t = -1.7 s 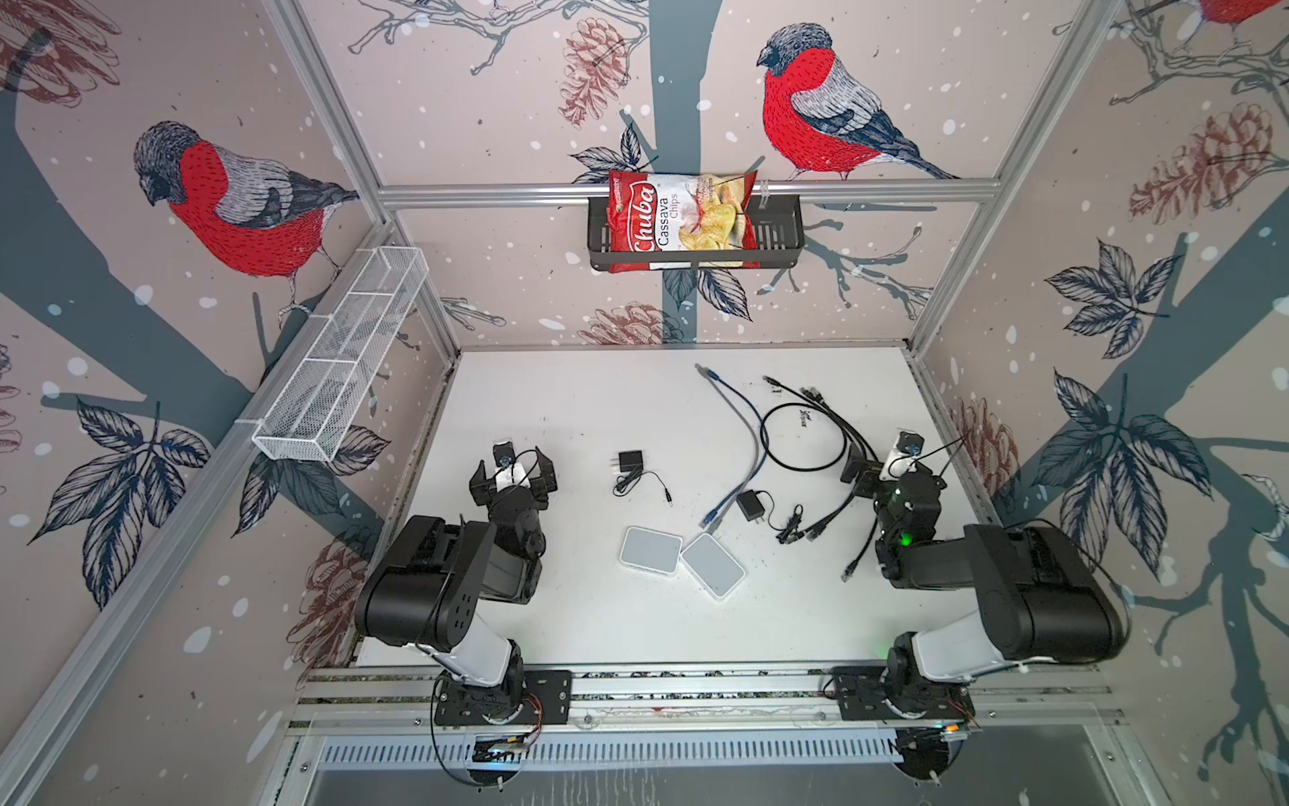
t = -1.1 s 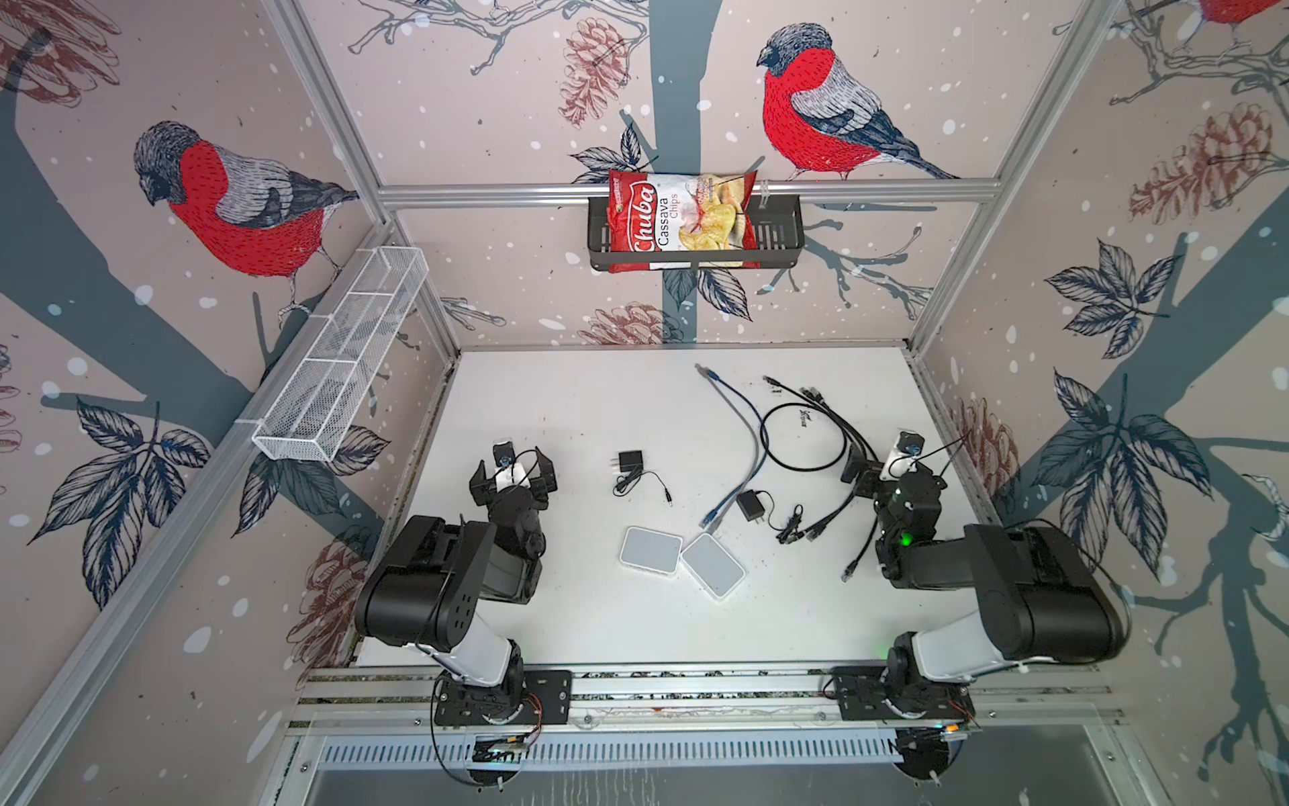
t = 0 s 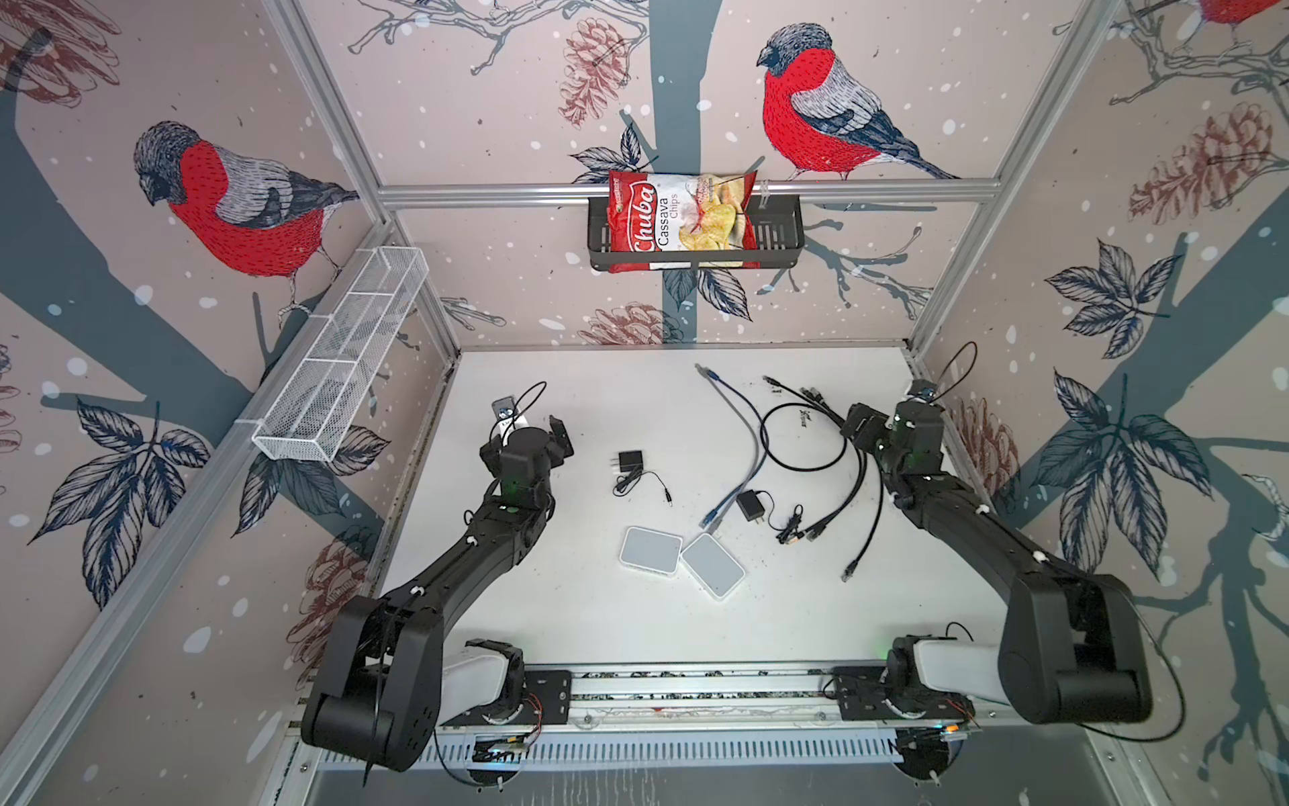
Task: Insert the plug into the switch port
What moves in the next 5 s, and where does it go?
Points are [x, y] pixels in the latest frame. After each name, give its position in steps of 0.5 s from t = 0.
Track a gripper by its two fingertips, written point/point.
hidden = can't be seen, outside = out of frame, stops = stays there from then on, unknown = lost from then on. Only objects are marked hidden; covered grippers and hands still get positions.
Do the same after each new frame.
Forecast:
robot's left gripper: [499, 435]/[549, 418] [552, 465]/[597, 453] [565, 480]/[612, 470] [569, 474]/[615, 468] [567, 470]/[613, 467] [564, 478]/[611, 474] [578, 455]/[625, 457] [612, 509]/[661, 516] [612, 561]/[663, 574] [601, 572]/[652, 581] [584, 561]/[634, 557]
robot's right gripper: [854, 408]/[899, 428] [764, 429]/[803, 431] [690, 467]/[709, 461] [663, 492]/[673, 487] [662, 493]/[670, 489] [664, 491]/[666, 490] [676, 465]/[677, 465] [689, 460]/[691, 460] stops

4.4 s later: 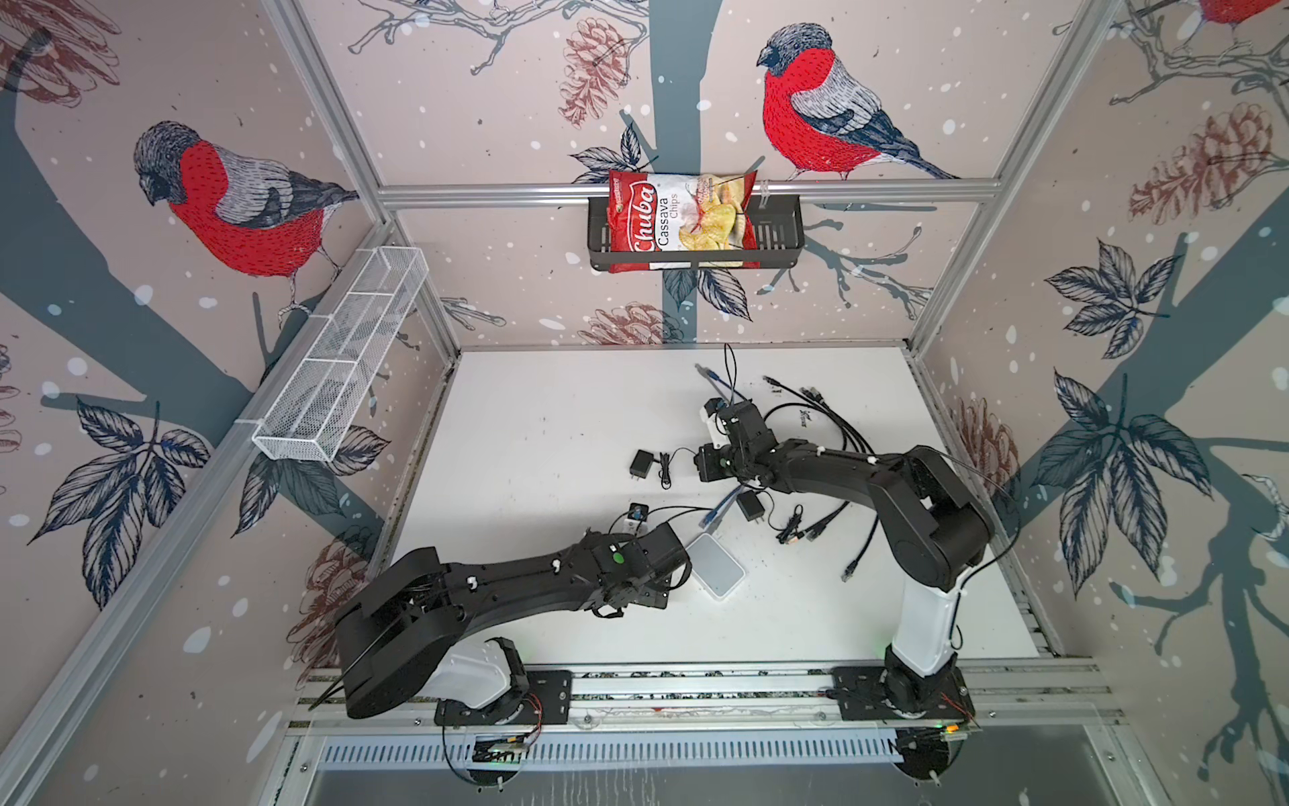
robot's left gripper: [605, 570]/[656, 581] [586, 564]/[636, 561] [584, 527]/[633, 522] [599, 470]/[644, 489] [626, 470]/[666, 494] [614, 485]/[653, 507] [606, 478]/[646, 505] [631, 476]/[653, 523] [654, 517]/[655, 569] [646, 522]/[644, 570] [646, 514]/[643, 560]

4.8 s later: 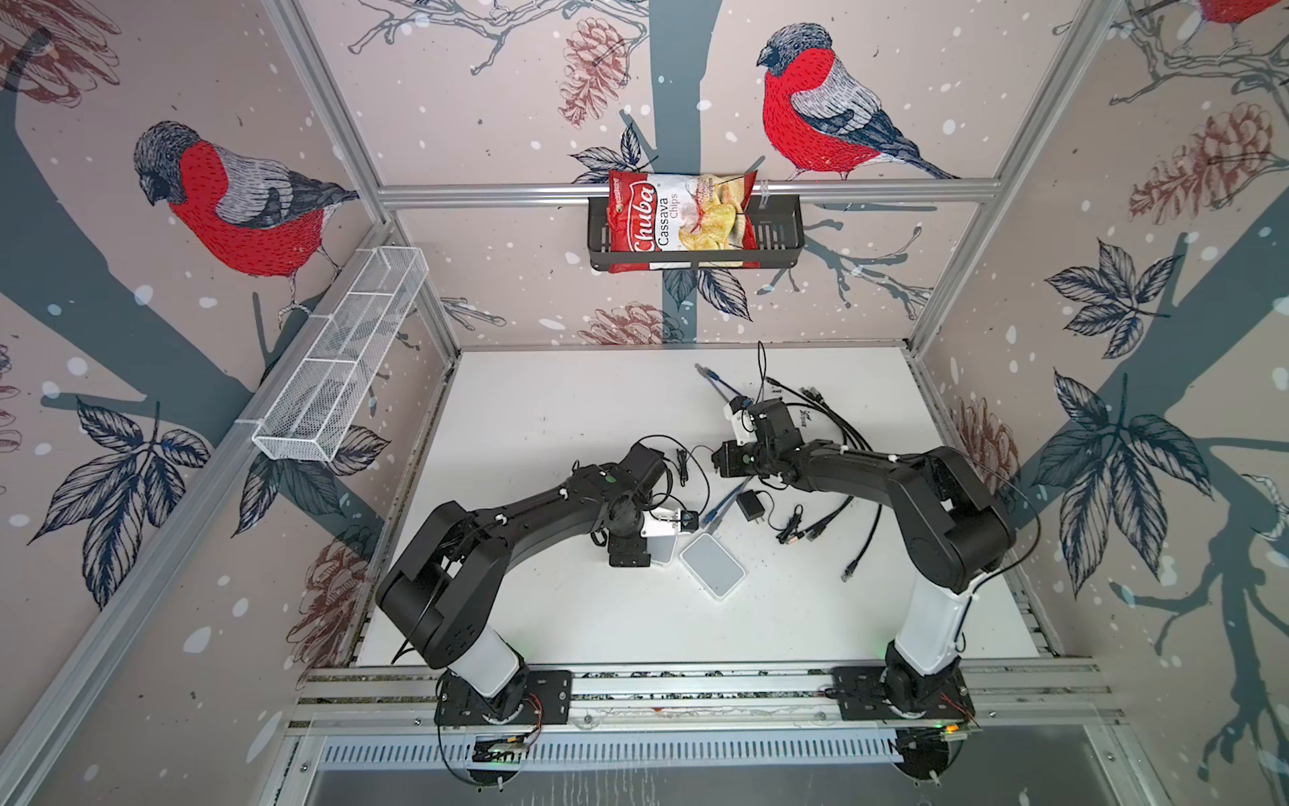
white network switch: [648, 542] [648, 541] [648, 540] [651, 530] [659, 506] [661, 500] [652, 502] [652, 496] stops
black power adapter with cord: [671, 461] [671, 461] [671, 461] [671, 461] [670, 459] [665, 455] [655, 451] [644, 459] stops
robot's left gripper: [644, 514]/[642, 561] [646, 518]/[643, 561] [645, 522]/[643, 561] [646, 522]/[646, 558] [652, 487]/[663, 523] [647, 491]/[671, 521] [639, 493]/[666, 518] [640, 486]/[668, 510] [640, 484]/[669, 507] stops
robot's right gripper: [714, 458]/[716, 458] [715, 459]/[716, 459] [713, 459]/[715, 459] [713, 458]/[715, 458] [707, 449]/[709, 449] [695, 437]/[696, 437] [677, 432]/[678, 432] [662, 448]/[663, 447] stops

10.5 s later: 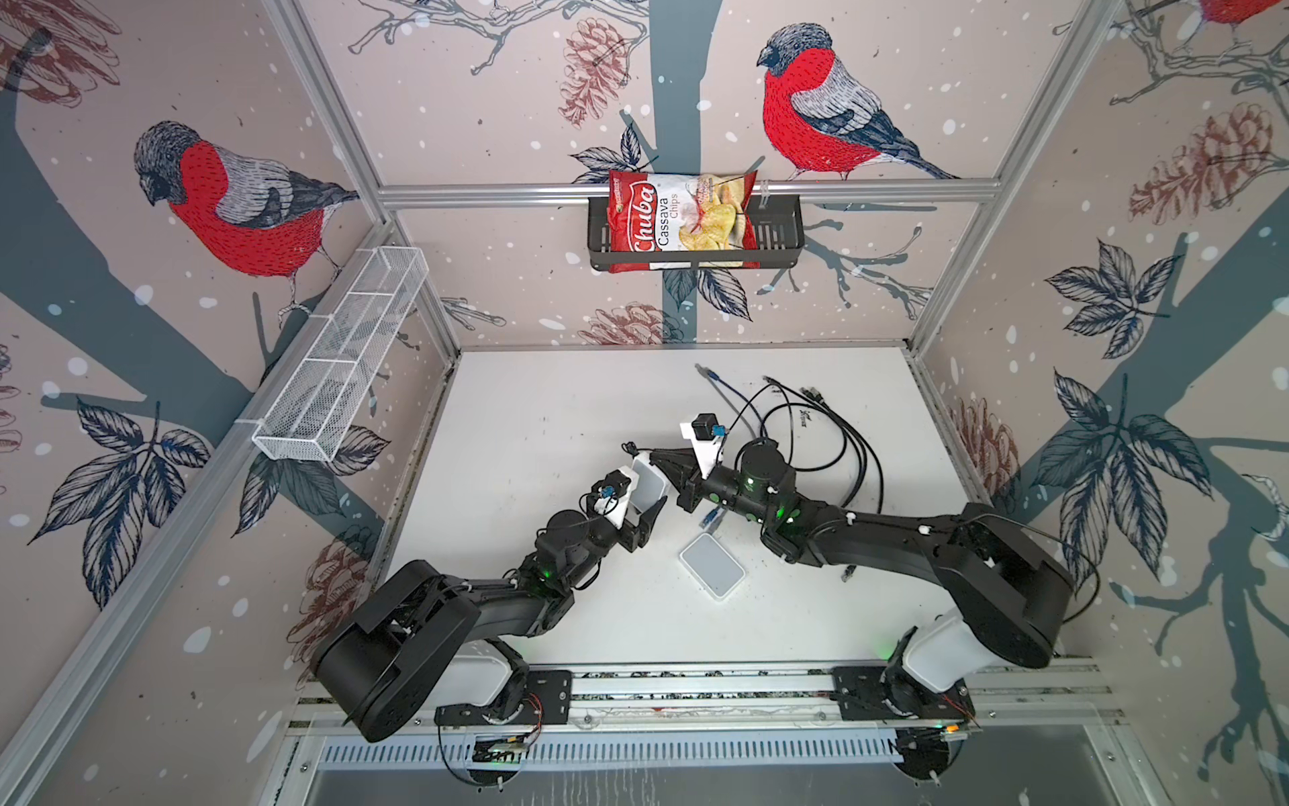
white network switch: [642, 488] [639, 480] [634, 492] [628, 502] hidden hidden hidden hidden [608, 478] stops
black power adapter with cord: [632, 455] [625, 450] [613, 459] [608, 469] hidden hidden hidden [597, 457] stops
robot's left gripper: [633, 472]/[664, 494] [627, 466]/[659, 485] [624, 494]/[655, 509] [609, 508]/[643, 514] [618, 507]/[651, 514] [633, 510]/[665, 524] [608, 500]/[641, 506] [585, 504]/[631, 507] [583, 470]/[631, 473] [580, 456]/[628, 460] [578, 460]/[627, 468]
robot's right gripper: [652, 461]/[653, 459] [643, 446]/[644, 444] [650, 463]/[653, 460] [674, 445]/[687, 440] [691, 428]/[706, 424] [695, 429]/[713, 424] [706, 418]/[726, 414] [710, 416]/[730, 411] [715, 384]/[736, 378] [735, 407]/[756, 391] [733, 458]/[739, 436]

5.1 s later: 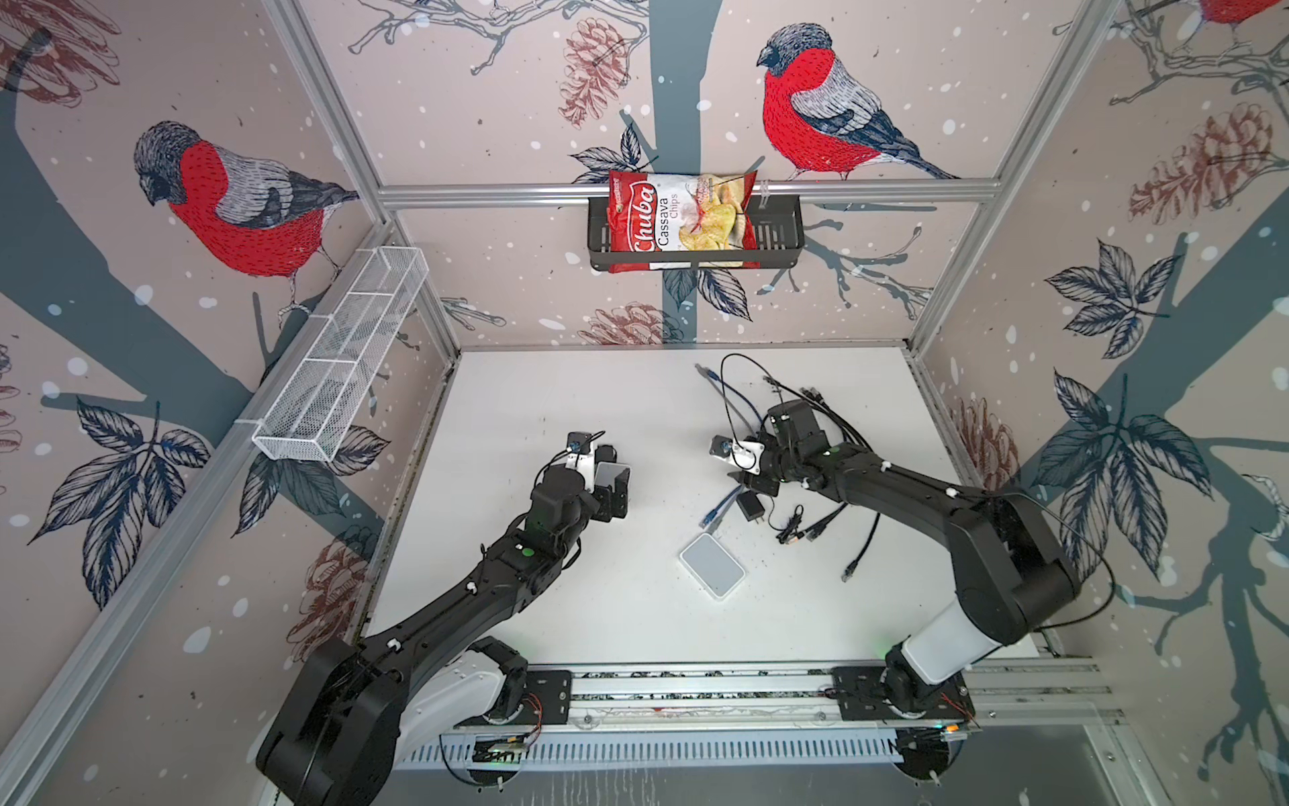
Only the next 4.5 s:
white network switch: [608, 480] [608, 482] [608, 482] [608, 482] [610, 483] [620, 490] [634, 496] [648, 486] [651, 483] [625, 486]
robot's left gripper: [578, 463]/[626, 471] [578, 464]/[627, 475] [579, 464]/[627, 476] [579, 463]/[627, 475] [585, 456]/[632, 474] [616, 448]/[648, 486] [641, 467]/[656, 508] [661, 463]/[672, 496] [665, 468]/[672, 496] [630, 483]/[644, 512]
robot's right gripper: [731, 474]/[736, 453] [732, 508]/[731, 486] [729, 510]/[727, 496] [726, 501]/[726, 500] [718, 487]/[718, 486] [715, 476]/[715, 475] [714, 476]/[714, 475] [709, 480]/[709, 479] [711, 482]/[711, 480] [694, 495]/[693, 483]

